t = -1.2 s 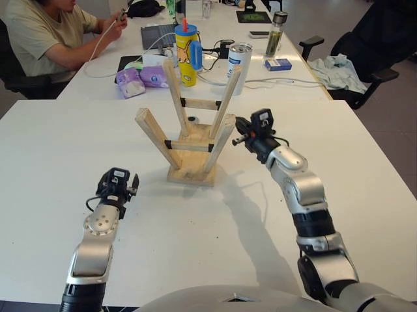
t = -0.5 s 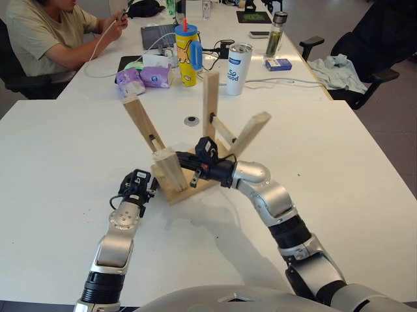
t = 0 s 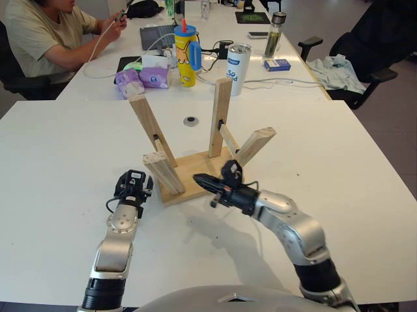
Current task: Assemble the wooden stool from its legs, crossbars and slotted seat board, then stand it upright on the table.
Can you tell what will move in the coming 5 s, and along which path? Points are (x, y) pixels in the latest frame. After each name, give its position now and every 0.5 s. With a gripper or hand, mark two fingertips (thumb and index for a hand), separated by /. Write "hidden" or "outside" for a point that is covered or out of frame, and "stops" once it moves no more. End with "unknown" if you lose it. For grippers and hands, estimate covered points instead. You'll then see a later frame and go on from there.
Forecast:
wooden stool: (197, 151) (197, 151) (202, 141) (207, 131) (205, 135) (200, 149) (200, 149) (203, 141) (182, 118) (161, 95) (152, 95)
black smartphone: (121, 15) (120, 15) (120, 15) (120, 15) (121, 15) (122, 15) (124, 18) (129, 34) (125, 37) (120, 40) (116, 41)
white charging cable: (91, 59) (91, 59) (91, 59) (91, 59) (91, 59) (91, 59) (91, 59) (89, 64) (86, 67) (83, 70) (79, 69)
left gripper: (123, 175)/(150, 175) (124, 198)/(153, 199) (134, 180)/(159, 184) (144, 161)/(165, 169) (149, 168)/(166, 181) (150, 192)/(162, 211) (175, 177)/(188, 193) (184, 172)/(193, 181) (153, 132)/(156, 133) (122, 92)/(119, 84) (108, 96)/(101, 79)
right gripper: (193, 177)/(194, 175) (261, 171)/(263, 169) (262, 161)/(264, 159) (263, 152)/(265, 150) (262, 155)/(264, 152) (260, 165)/(262, 162) (263, 173)/(265, 170) (258, 171)/(260, 169) (262, 168)/(264, 166) (266, 166)/(268, 164) (264, 164)/(266, 162)
hand on the left: (119, 18)/(124, 22) (118, 18)/(123, 22) (118, 18)/(123, 22) (118, 18)/(123, 22) (119, 18)/(124, 22) (120, 18)/(125, 21) (123, 14)/(128, 20) (126, 34)/(136, 39) (120, 40)/(128, 41) (115, 46)/(120, 43) (114, 50)/(118, 44)
hand on the right: (121, 12)/(126, 17) (119, 12)/(126, 17) (119, 12)/(126, 17) (119, 12)/(126, 17) (120, 12)/(127, 16) (121, 12)/(128, 16) (123, 14)/(129, 18) (129, 31)/(138, 35) (122, 33)/(132, 35) (115, 35)/(126, 35) (108, 36)/(119, 35)

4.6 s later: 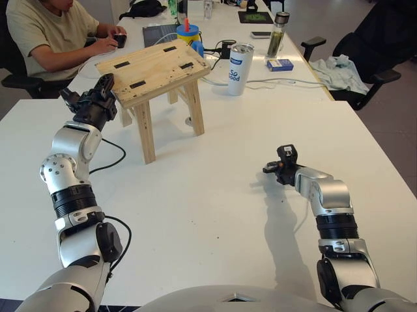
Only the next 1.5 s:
wooden stool: (157, 90) (150, 96) (152, 94) (150, 88)
left gripper: (115, 84)/(111, 74) (106, 99)/(98, 80) (97, 111)/(102, 107) (141, 141)/(162, 150)
right gripper: (267, 165)/(268, 163) (263, 164)/(265, 162) (262, 164)/(264, 162) (256, 163)/(258, 161)
hand on the left: (114, 47)/(118, 43) (114, 50)/(119, 45) (126, 61)/(135, 57) outside

